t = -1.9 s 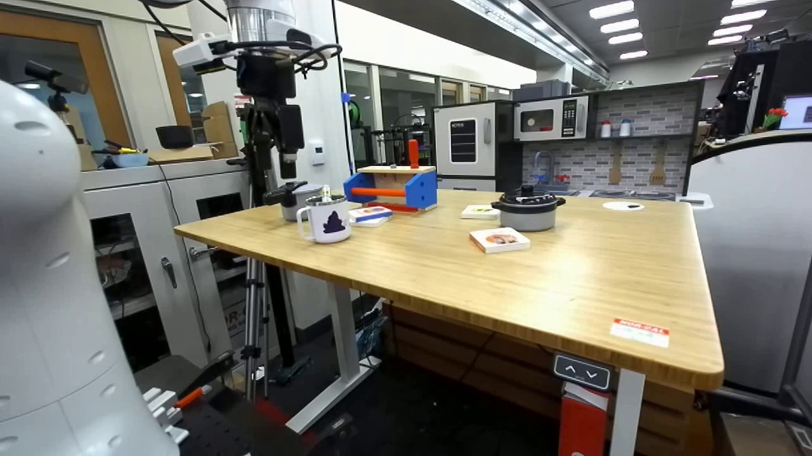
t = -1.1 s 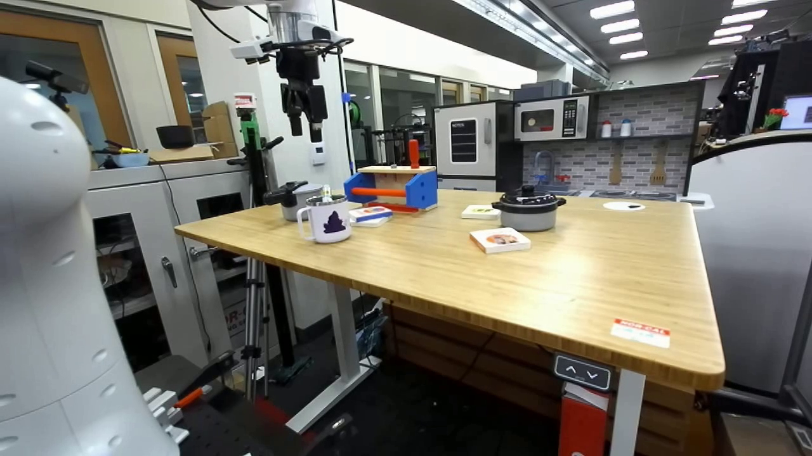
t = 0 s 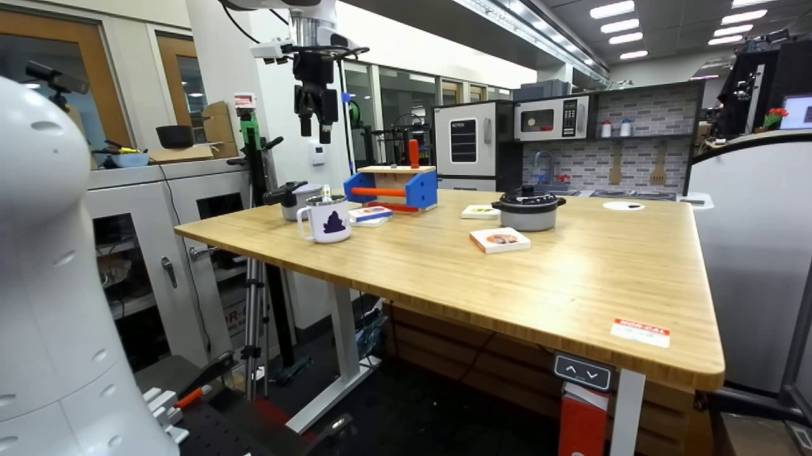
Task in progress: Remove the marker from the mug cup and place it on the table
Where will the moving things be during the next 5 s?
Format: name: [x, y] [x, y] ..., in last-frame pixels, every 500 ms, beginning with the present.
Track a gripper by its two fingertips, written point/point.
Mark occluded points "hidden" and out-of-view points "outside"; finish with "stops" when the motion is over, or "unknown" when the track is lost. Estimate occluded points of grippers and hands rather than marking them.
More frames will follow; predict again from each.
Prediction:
gripper: [326, 143]/[307, 137] [323, 158]/[304, 152] [320, 159]/[301, 153] [325, 169]/[306, 164] [322, 175]/[302, 170] [323, 185]/[304, 180] [327, 187]/[308, 181] [341, 182]/[321, 178] [338, 184]/[318, 180] [338, 190]/[318, 187] [333, 194]/[313, 190]

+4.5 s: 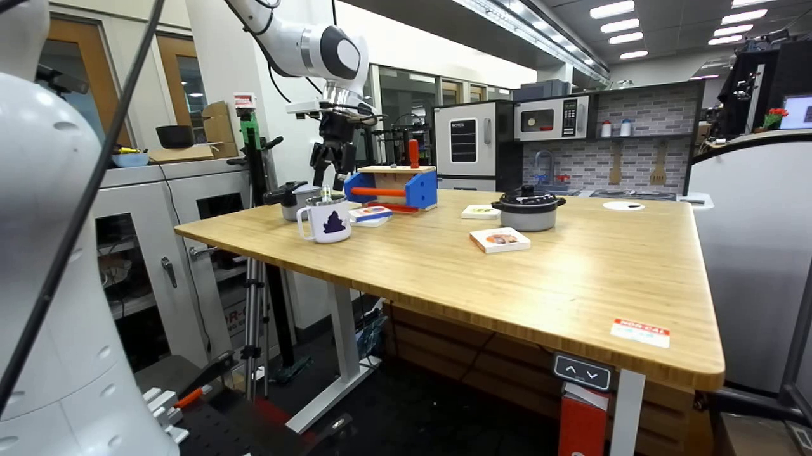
green and white marker: [327, 212] [327, 212] [327, 212] [324, 212] [322, 210] [320, 205] [319, 200] [325, 185] [338, 167] [352, 170] [355, 176]
gripper: [337, 191]/[318, 187] [333, 194]/[313, 190] [332, 194]/[312, 190] [329, 197]/[315, 194] [327, 194]/[322, 193] [329, 194]/[324, 193] [330, 191]/[325, 190] [336, 176]/[331, 176] [348, 139]/[343, 138] [362, 146]/[358, 145] [364, 150]/[362, 150]

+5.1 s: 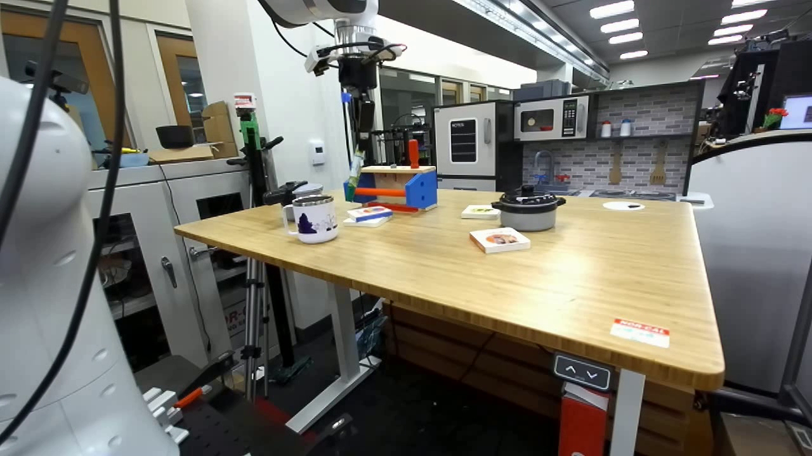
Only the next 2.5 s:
green and white marker: [355, 176] [351, 183] [377, 191] [405, 200] [426, 225] [426, 225]
gripper: [364, 151]/[362, 150] [361, 159]/[360, 159] [378, 179]/[378, 177] [412, 175]/[412, 174] stops

